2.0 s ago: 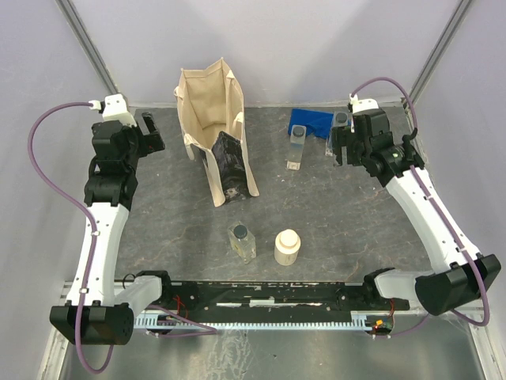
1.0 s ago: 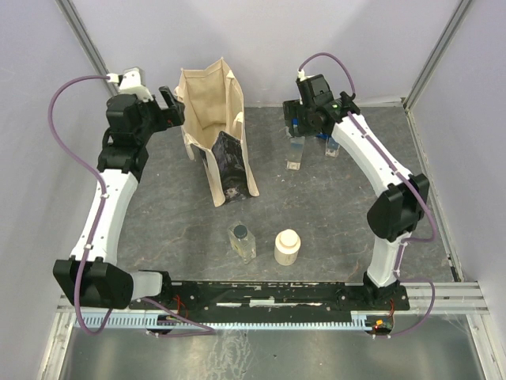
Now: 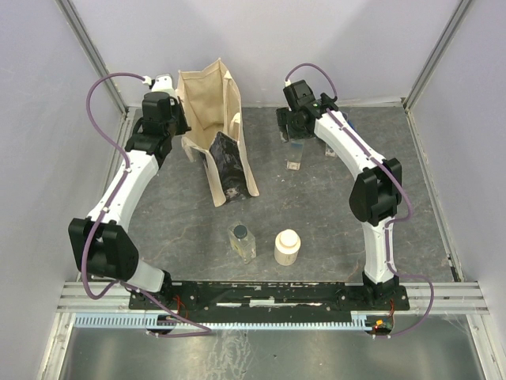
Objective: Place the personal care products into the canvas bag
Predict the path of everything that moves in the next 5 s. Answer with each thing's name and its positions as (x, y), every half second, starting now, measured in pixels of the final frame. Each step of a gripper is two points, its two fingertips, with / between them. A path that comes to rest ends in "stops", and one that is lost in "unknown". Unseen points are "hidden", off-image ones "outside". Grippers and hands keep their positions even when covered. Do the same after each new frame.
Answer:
canvas bag: (216, 131) (222, 140) (224, 150) (225, 152) (228, 154) (230, 155) stops
clear bottle with black label: (296, 147) (296, 145) (299, 130) (276, 76) (233, 102) (228, 140) (238, 166) (237, 174) (237, 179) hidden hidden
robot's left gripper: (184, 118)/(184, 118) (188, 129)/(188, 129) (192, 139)/(192, 139) (199, 143)/(199, 143) (204, 145)/(204, 145) (204, 145)/(204, 145) (202, 145)/(202, 145) stops
robot's right gripper: (287, 141)/(308, 136) (292, 142)/(305, 139) (295, 137)/(309, 132) (285, 79)/(300, 73) (241, 76)/(253, 66) (218, 124)/(227, 114) (231, 161)/(237, 151) (233, 175)/(237, 163) (233, 181)/(236, 168) (234, 189)/(237, 177) (234, 196)/(242, 174)

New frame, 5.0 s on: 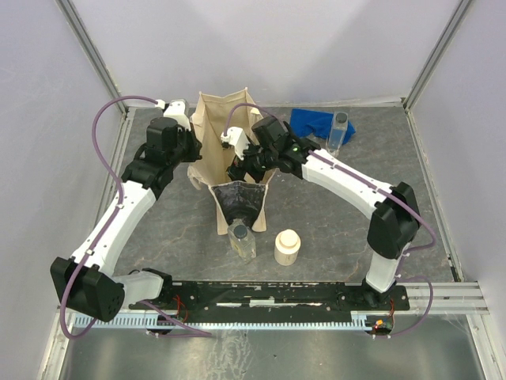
clear bottle with black label: (336, 135) hidden (336, 135) (336, 135) (336, 135) (334, 131) (309, 105) (252, 69) (240, 116) (241, 151) (244, 165)
robot's left gripper: (199, 144)/(199, 144) (201, 145)/(201, 145) (202, 146)/(202, 146) (203, 146)/(203, 146) (203, 147)/(203, 147) (205, 148)/(205, 148) (209, 148)/(209, 148) (216, 144)/(216, 144) (217, 139)/(217, 139) (216, 141)/(216, 141) (213, 146)/(213, 146)
robot's right gripper: (233, 191)/(242, 168) (243, 145)/(263, 127) (319, 95)/(348, 94) (331, 121)/(358, 123) (333, 131)/(347, 132) (330, 132)/(343, 133) (302, 72)/(316, 71) (252, 73)/(264, 67) (238, 131)/(249, 122) (240, 152)/(250, 140) (241, 166)/(251, 156)

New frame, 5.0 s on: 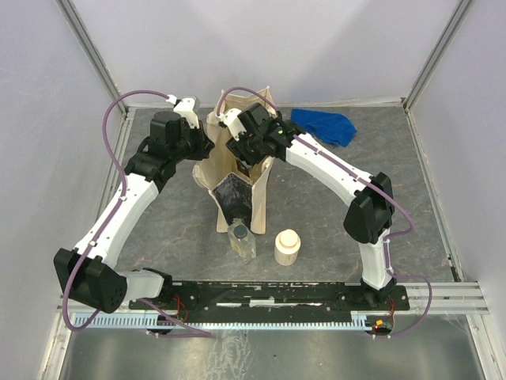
clear bottle with black label: (244, 164) (241, 175) (244, 182) stops
robot's right gripper: (242, 163)/(252, 153) (232, 182)/(240, 171) (237, 185)/(245, 175) (227, 167)/(246, 147) (267, 167)/(293, 147) (287, 228)/(308, 211) (282, 246)/(298, 229) (283, 249)/(294, 237) (282, 247)/(292, 235) (281, 248)/(292, 236) (285, 244)/(296, 232)

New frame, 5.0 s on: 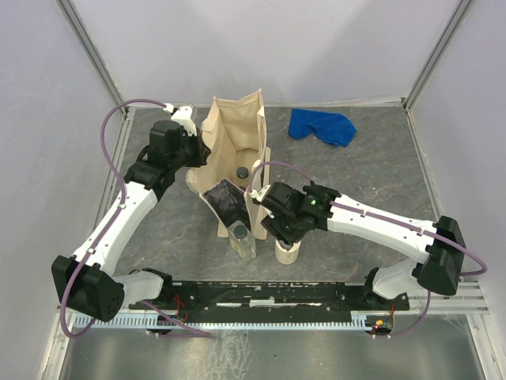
cream bottle: (288, 246) (295, 183) (275, 113) (250, 102) (244, 138) (246, 147) (242, 149) stops
robot's right gripper: (284, 245)/(294, 233) (296, 175)/(310, 165) (266, 105)/(280, 92) (244, 98)/(257, 85) (239, 139)/(249, 128) (238, 140)/(249, 130) (234, 140)/(244, 130) (235, 145)/(245, 136) (231, 139)/(251, 122) (251, 159)/(275, 136) (258, 234)/(277, 207)

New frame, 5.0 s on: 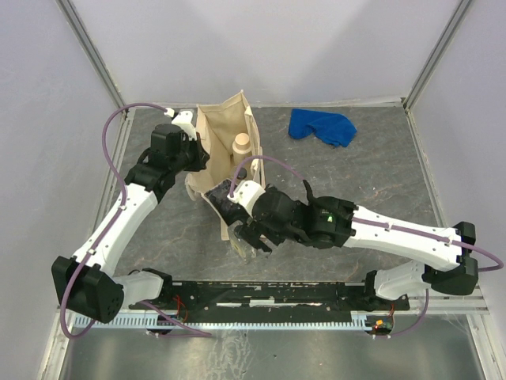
clear bottle with yellow label: (242, 242) (242, 242) (242, 242) (242, 242) (247, 240) (260, 217) (253, 139) (234, 152) (232, 155) (240, 161) (241, 166)
robot's right gripper: (255, 241)/(273, 213) (237, 257)/(256, 231) (233, 260)/(251, 235) (239, 252)/(248, 239) (257, 254)/(266, 240) (277, 204)/(290, 189) (250, 136)/(264, 122) (230, 156)/(240, 144) (233, 159)/(242, 148) (239, 166)/(248, 156) (240, 172)/(249, 162)

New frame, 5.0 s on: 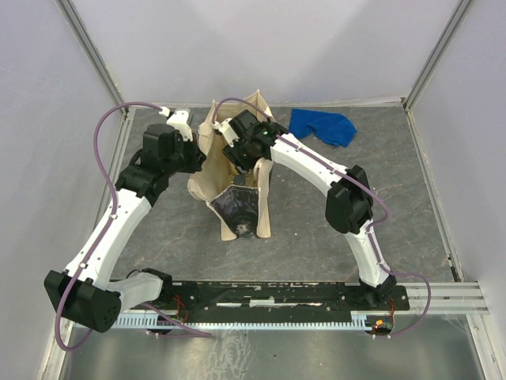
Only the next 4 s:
robot's left gripper: (204, 156)/(204, 156) (204, 156)/(204, 156) (204, 157)/(204, 157) (203, 156)/(203, 156) (188, 145)/(213, 147) (161, 131)/(191, 129) (136, 138)/(163, 130) (128, 143)/(155, 131) (128, 143)/(154, 131)
robot's right gripper: (240, 172)/(249, 162) (241, 174)/(250, 165) (235, 171)/(251, 155) (242, 139)/(264, 119) (302, 125)/(332, 108) (350, 139)/(380, 137) (366, 143)/(394, 152) (376, 144)/(402, 157) (376, 144)/(403, 157)

